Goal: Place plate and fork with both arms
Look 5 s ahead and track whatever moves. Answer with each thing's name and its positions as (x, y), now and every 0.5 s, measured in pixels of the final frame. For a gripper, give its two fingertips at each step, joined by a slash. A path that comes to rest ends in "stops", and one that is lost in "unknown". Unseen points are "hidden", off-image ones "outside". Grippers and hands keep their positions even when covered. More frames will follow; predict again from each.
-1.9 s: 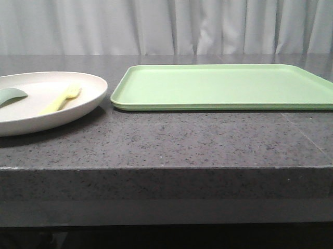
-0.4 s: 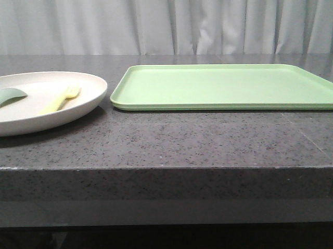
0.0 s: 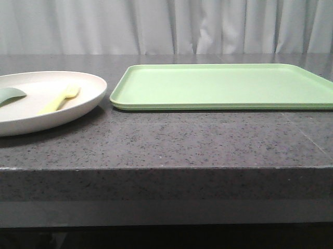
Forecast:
cream round plate: (26, 103) (26, 103) (26, 103) (26, 103) (26, 103) (26, 103) (27, 103) (23, 102) (23, 101) (24, 93) (38, 53)
yellow plastic fork: (60, 101) (60, 101) (60, 101) (60, 101) (60, 101) (60, 101) (60, 100) (56, 99) (56, 99) (56, 96) (72, 53)
grey-green spoon: (3, 99) (3, 99) (3, 99) (3, 99) (3, 99) (3, 99) (4, 98) (2, 97) (2, 95) (1, 85) (11, 49)

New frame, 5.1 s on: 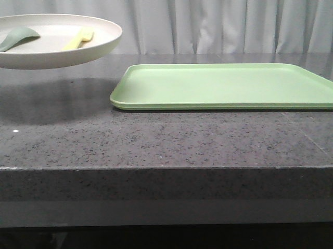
cream round plate: (43, 42) (123, 53) (216, 66) (230, 75) (229, 76) stops
yellow plastic fork: (77, 40) (155, 55) (238, 68) (250, 77) stops
grey-green spoon: (15, 39) (99, 51) (185, 65) (199, 75) stops
robot's left gripper: outside (62, 42)/(63, 42) (153, 58)/(154, 57) (167, 69)/(168, 69) (168, 69)/(170, 67) (154, 51)/(170, 43) (135, 5)/(135, 5) outside outside outside outside
robot's right gripper: outside outside outside outside outside outside outside outside outside outside (254, 19)/(288, 28)

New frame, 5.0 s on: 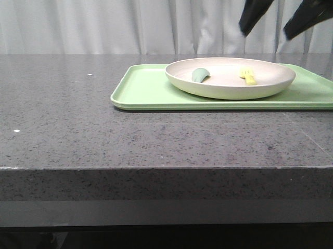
yellow plastic fork: (249, 78) (249, 79) (247, 79) (246, 78) (270, 68) (294, 57) (307, 65) (306, 78) (308, 86) stops
robot's right gripper: (252, 23)/(286, 31) (234, 70)/(265, 76) (237, 74)/(263, 79) (245, 77)/(255, 79) (249, 65)/(254, 67) (282, 39)/(287, 40) (305, 67)/(311, 68) (305, 72)/(310, 73) (302, 72)/(315, 73) (316, 38)/(318, 38) outside

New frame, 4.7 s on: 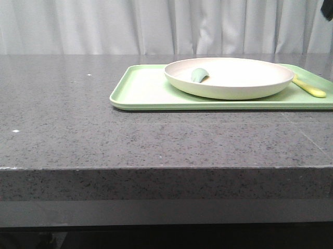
robot's right gripper: (329, 10)/(329, 10) outside outside outside outside outside outside outside outside outside outside

